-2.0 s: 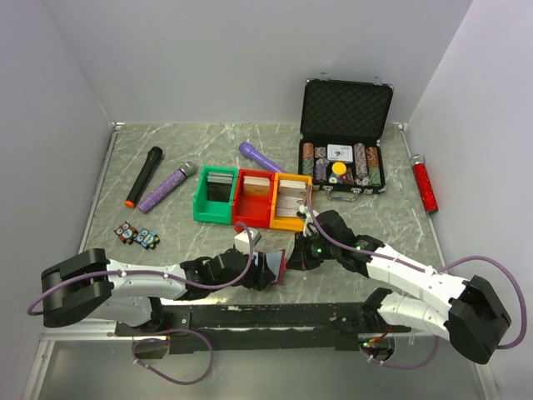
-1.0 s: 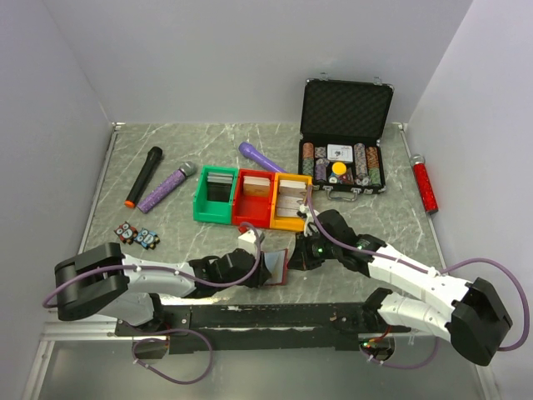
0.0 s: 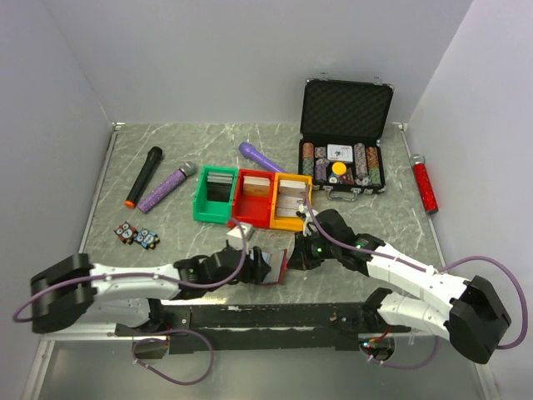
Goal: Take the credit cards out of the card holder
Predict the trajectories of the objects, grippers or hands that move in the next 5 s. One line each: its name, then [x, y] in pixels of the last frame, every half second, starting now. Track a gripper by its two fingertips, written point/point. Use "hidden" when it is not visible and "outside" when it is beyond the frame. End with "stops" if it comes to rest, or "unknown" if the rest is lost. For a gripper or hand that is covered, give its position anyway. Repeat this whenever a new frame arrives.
gold credit card: hidden hidden hidden hidden [264, 252] [266, 253] [265, 254] [262, 254] [263, 255] [259, 256] [253, 259]
robot's left gripper: [254, 262]/[270, 267] [263, 267]/[278, 274] [264, 266]/[272, 270] [259, 263]/[268, 266] [255, 262]/[266, 265] [255, 260]/[266, 262] [248, 262]/[257, 263] [246, 265]/[254, 266] [250, 254]/[259, 256] [236, 254]/[245, 255] [230, 256]/[238, 256]
robot's right gripper: [288, 266]/[288, 266] [288, 266]/[288, 266] [288, 265]/[288, 265] [288, 265]/[288, 265] [290, 267]/[290, 267] [296, 268]/[296, 268] [286, 255]/[288, 255] [275, 250]/[278, 249] [274, 255]/[280, 253] [266, 259]/[278, 255] [256, 263]/[267, 256]

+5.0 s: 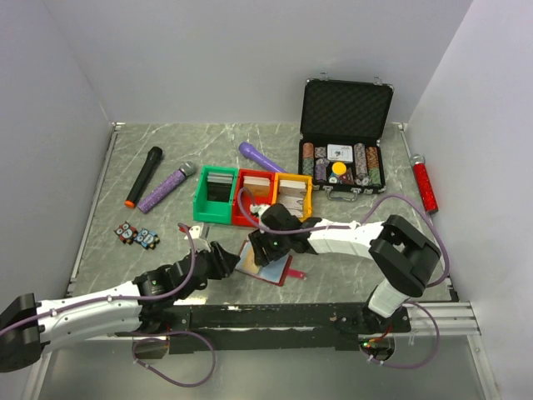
robot's left gripper: [230, 256]/[238, 256] [228, 257]/[236, 257] [235, 262]/[245, 263] [245, 261]/[253, 262] [240, 264]/[248, 265] [235, 261]/[244, 261] [240, 264]/[244, 264] [239, 265]/[240, 265] [238, 267]/[238, 267] [238, 266]/[238, 266] [242, 263]/[242, 263]
robot's right gripper: [256, 263]/[267, 256] [253, 275]/[263, 262] [267, 277]/[274, 268] [281, 290]/[285, 286] [279, 273]/[284, 271] [281, 260]/[293, 255] [260, 258]/[264, 256] [253, 262]/[259, 260] stops

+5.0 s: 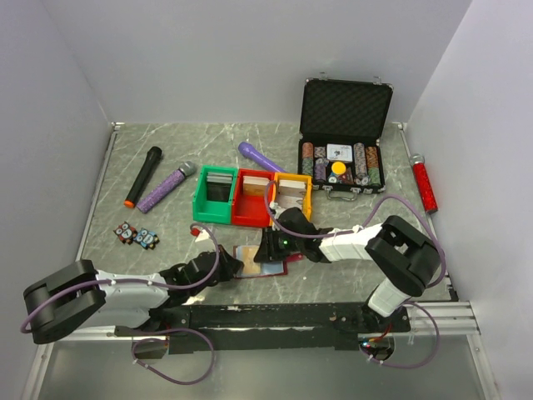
robot's right gripper: [254, 260]/[259, 259] [258, 259]/[258, 259] [258, 259]/[258, 259] [261, 260]/[261, 260] [266, 262]/[266, 262] [257, 258]/[270, 254] [260, 250]/[279, 243] [252, 259]/[262, 255] [252, 262]/[261, 259] [255, 264]/[264, 262] [252, 260]/[260, 259]

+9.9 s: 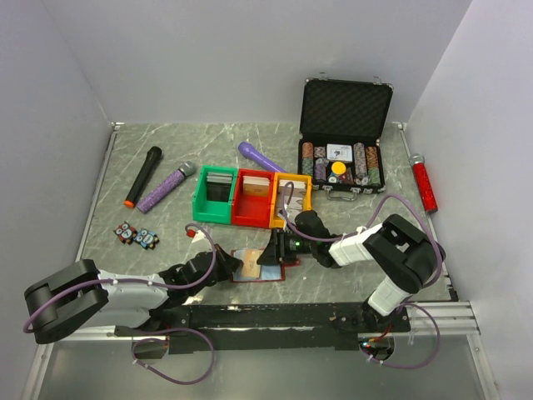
gold credit card: [252, 263] [253, 263] [254, 263] [254, 263] [254, 263] [255, 264] [256, 264] [261, 264] [270, 262] [271, 258] [266, 258]
robot's left gripper: [241, 261]/[241, 261] [243, 261]/[243, 261] [245, 261]/[245, 261] [246, 261]/[246, 261] [245, 261]/[245, 261] [245, 262]/[245, 262] [246, 262]/[246, 262] [244, 263]/[244, 263] [239, 263]/[240, 263] [229, 258]/[246, 256] [243, 246]/[248, 256]
robot's right gripper: [257, 261]/[264, 261] [257, 260]/[263, 261] [258, 260]/[261, 261] [257, 261]/[261, 261] [260, 261]/[260, 261] [260, 262]/[261, 262] [262, 261]/[262, 261] [267, 260]/[267, 260] [275, 259]/[275, 259] [280, 253]/[280, 253] [273, 254]/[273, 254]

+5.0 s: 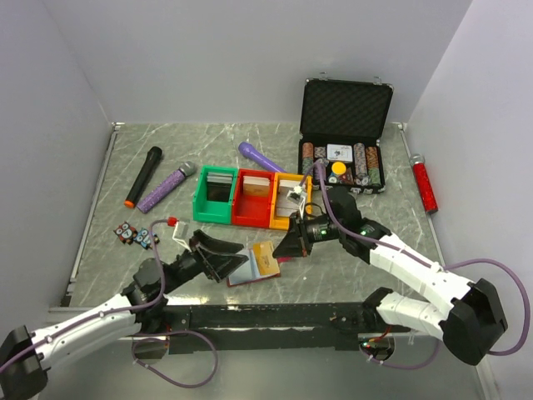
gold credit card: [266, 258] [261, 264] [257, 266] [255, 268] [248, 259] [247, 256] [251, 217] [252, 183] [254, 180] [255, 185] [256, 185]
robot's left gripper: [243, 246]/[248, 256] [249, 254]/[251, 265] [250, 259]/[250, 263] [250, 260]/[250, 260] [241, 251]/[241, 251] [242, 249]/[242, 250] [228, 238]/[230, 250] [210, 232]/[222, 234] [203, 233]/[215, 234] stops
robot's right gripper: [273, 254]/[273, 254] [266, 259]/[266, 259] [264, 262]/[264, 262] [259, 262]/[260, 259] [253, 255]/[253, 252] [250, 254]/[250, 254] [255, 213]/[255, 213] [255, 174]/[255, 174] [258, 179]/[258, 179] [256, 184]/[256, 184] [257, 186]/[257, 186]

